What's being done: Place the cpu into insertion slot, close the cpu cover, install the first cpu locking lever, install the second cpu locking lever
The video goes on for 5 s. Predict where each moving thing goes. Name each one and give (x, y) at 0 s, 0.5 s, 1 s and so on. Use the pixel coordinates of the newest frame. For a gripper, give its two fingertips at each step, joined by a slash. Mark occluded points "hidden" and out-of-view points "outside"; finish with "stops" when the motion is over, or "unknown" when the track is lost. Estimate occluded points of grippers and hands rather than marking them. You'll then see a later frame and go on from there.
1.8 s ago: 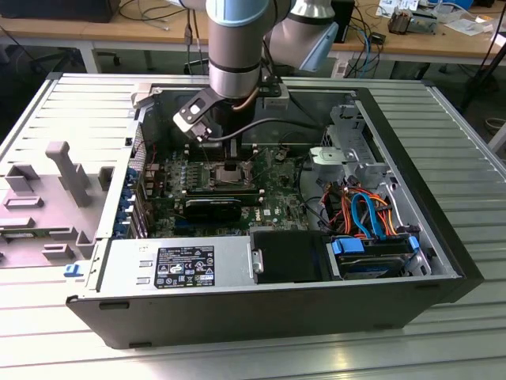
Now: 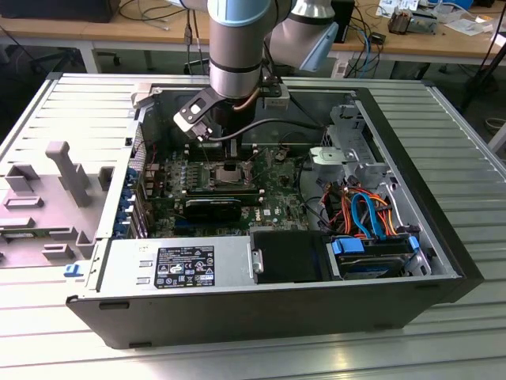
gripper: (230, 169)/(230, 169) (231, 169)/(231, 169) (234, 169)/(234, 169) (236, 168)/(236, 168) (238, 168)/(238, 168) (243, 166)/(243, 166) (244, 158)/(244, 158) (245, 155)/(245, 154) (255, 154)/(254, 154) (267, 154)/(267, 154) (276, 154)/(276, 154)

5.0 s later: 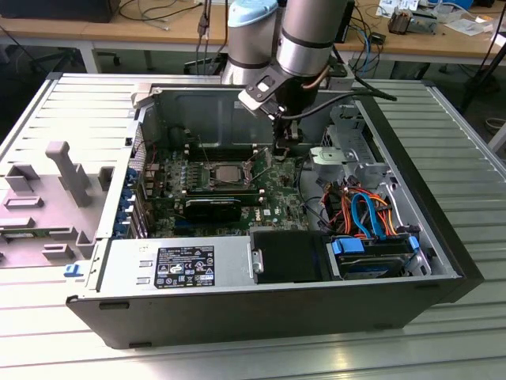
metal cpu locking lever: (260, 174) (260, 174) (260, 174) (260, 174) (256, 171) (251, 168) (247, 167) (242, 169) (237, 173) (234, 177) (232, 181)
gripper: (276, 154)/(276, 154) (282, 155)/(282, 155) (281, 159)/(281, 159) (280, 158)/(280, 158) (271, 158)/(271, 157) (257, 158)/(257, 158) (252, 158)/(252, 158) (242, 160)/(242, 160) (231, 165)/(231, 164) (223, 169)/(223, 169) (221, 174)/(221, 173)

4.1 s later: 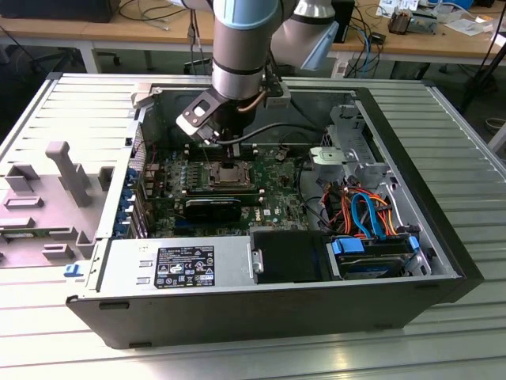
metal cpu locking lever: (236, 173) (233, 178) (232, 182) stops
gripper: (229, 165)/(229, 165) (223, 170)/(223, 170) (220, 174)/(220, 174) (220, 175)/(220, 175) (220, 174)/(220, 174) (220, 176)/(220, 176) (220, 178)/(220, 178) (220, 177)/(220, 177) (224, 176)/(224, 176) (228, 176)/(227, 176) (228, 175)/(228, 175)

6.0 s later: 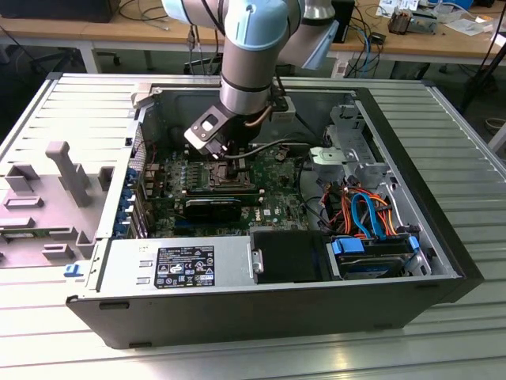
gripper: (231, 176)/(230, 176) (232, 173)/(231, 173) (235, 170)/(235, 170) (237, 167)/(237, 166) (237, 163)/(237, 163) stops

